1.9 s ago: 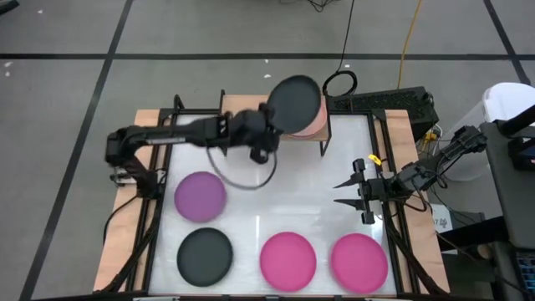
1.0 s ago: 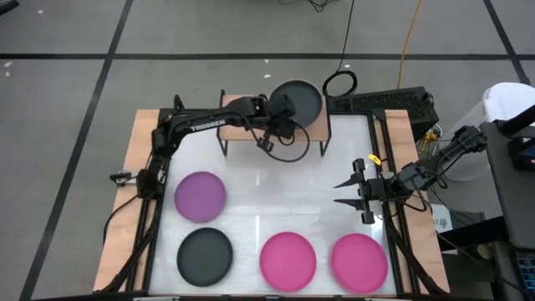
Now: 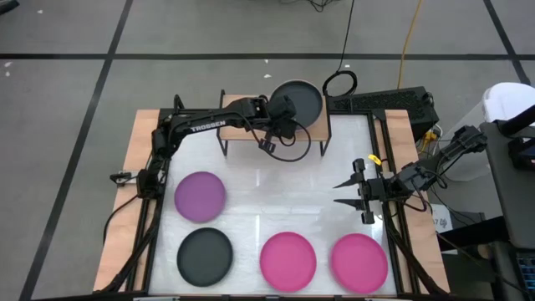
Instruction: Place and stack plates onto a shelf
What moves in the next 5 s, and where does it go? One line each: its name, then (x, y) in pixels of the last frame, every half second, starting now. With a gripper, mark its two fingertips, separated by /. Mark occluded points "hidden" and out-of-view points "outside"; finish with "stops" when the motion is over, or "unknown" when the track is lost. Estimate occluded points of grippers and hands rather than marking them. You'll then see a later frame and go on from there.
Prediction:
robot's left gripper: (284, 129)/(284, 129) (285, 131)/(285, 131) (287, 131)/(286, 131) (288, 132)/(288, 132) (288, 131)/(287, 132) (287, 123)/(284, 131) (285, 109)/(282, 123) (270, 121)/(270, 134) (271, 160)/(270, 170) (244, 184)/(243, 193) (234, 170)/(234, 179)

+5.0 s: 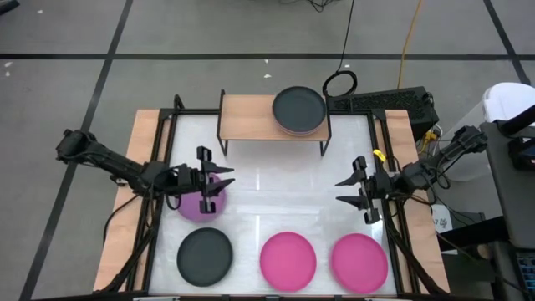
pink plate: (359, 263) (359, 263) (359, 263) (358, 263) (357, 261) (356, 260) (350, 255) (344, 250) (307, 203) (282, 115) (252, 95)
robot's left gripper: (234, 170)/(234, 179) (234, 173)/(234, 182) (234, 173)/(234, 182) (234, 172)/(234, 182) (234, 173)/(234, 182) (235, 173)/(235, 182) (237, 170)/(238, 178) (237, 169)/(238, 178) (236, 164)/(237, 172) (234, 162)/(235, 170) (225, 138)/(229, 145)
robot's right gripper: (337, 197)/(335, 186) (339, 195)/(337, 184) (328, 189)/(329, 178) (339, 216)/(339, 207) (353, 233)/(353, 225) (351, 235)/(352, 228) (351, 232)/(351, 231) (345, 225)/(345, 225) (320, 176)/(320, 176) (306, 101)/(306, 101) (272, 79)/(272, 79)

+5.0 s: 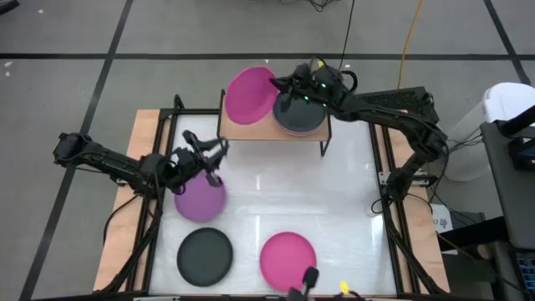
pink plate: (252, 95) (250, 104) (249, 107) (249, 107) (246, 111) stops
robot's left gripper: (225, 138)/(229, 145) (221, 131)/(227, 137) (221, 126)/(226, 132) (222, 126)/(227, 133) (222, 126)/(227, 133) (225, 130)/(230, 136) (245, 148)/(248, 155) (246, 185)/(248, 192) (237, 199)/(239, 206) (223, 202)/(226, 208) (214, 204)/(217, 209)
robot's right gripper: (272, 79)/(272, 79) (267, 87)/(267, 87) (267, 90)/(267, 90) (267, 89)/(267, 89) (268, 91)/(270, 87) (269, 94)/(270, 90) (307, 141)/(307, 135) (328, 158)/(329, 152) (330, 161)/(330, 156) stops

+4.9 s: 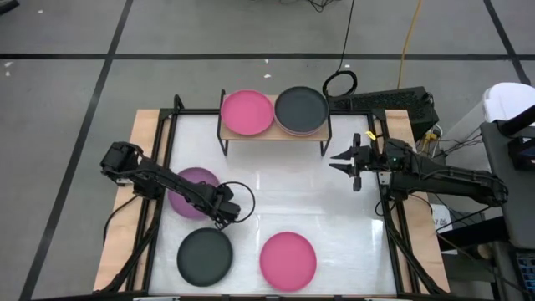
purple plate: (194, 193) (211, 161) (228, 130) (245, 98) (247, 104) (249, 110) stops
robot's left gripper: (213, 203)/(217, 209) (219, 206)/(219, 207) (242, 171)/(242, 171) (243, 123)/(243, 124) (248, 126)/(247, 128) (244, 122)/(244, 129) (252, 111)/(253, 119) (248, 111)/(249, 118) (246, 102)/(248, 110) (242, 104)/(245, 112) (239, 141)/(242, 149)
robot's right gripper: (329, 164)/(329, 158) (329, 163)/(329, 158) (329, 162)/(329, 157) (329, 162)/(329, 157) (329, 162)/(329, 157) (329, 162)/(329, 157) (329, 162)/(329, 157) (329, 162)/(329, 157) (329, 162)/(329, 157) (329, 166)/(329, 161) (327, 177)/(327, 172)

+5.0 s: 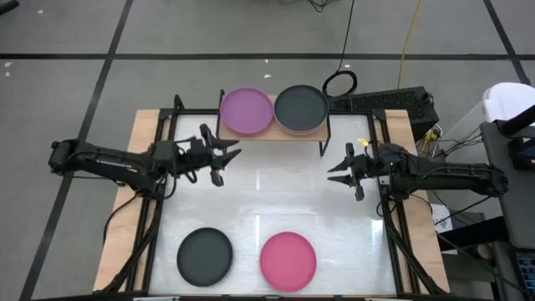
pink plate: (288, 262) (288, 262) (288, 262) (288, 262) (287, 262) (287, 262) (286, 261) (293, 260) (302, 255) (289, 231) (273, 179)
robot's right gripper: (327, 177)/(327, 172) (317, 200)/(315, 195) (306, 226)/(303, 221) (298, 241)/(295, 235) (293, 233)/(292, 228) (294, 235)/(293, 230) (294, 238)/(293, 233) (295, 236)/(294, 233) (292, 229)/(292, 229) (284, 208)/(284, 208) (281, 167)/(281, 167)

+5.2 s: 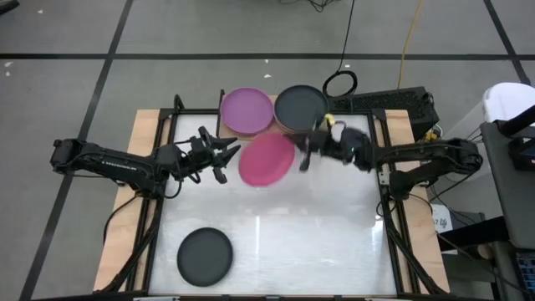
pink plate: (267, 159) (251, 107) (249, 95) (247, 103) (246, 110) stops
robot's left gripper: (238, 139)/(241, 146) (234, 138)/(238, 146) (228, 135)/(232, 142) (227, 132)/(231, 139) (231, 142)/(235, 149) (245, 165)/(247, 172) (231, 209)/(230, 216) (222, 225)/(221, 233) stops
robot's right gripper: (284, 138)/(284, 138) (274, 83)/(274, 83) (268, 76)/(268, 76) (264, 83)/(265, 81) (272, 99)/(272, 92) (321, 143)/(320, 134) (334, 159)/(333, 151) (334, 161)/(333, 153) (333, 161)/(332, 154) (333, 166)/(331, 158) (333, 166)/(331, 159)

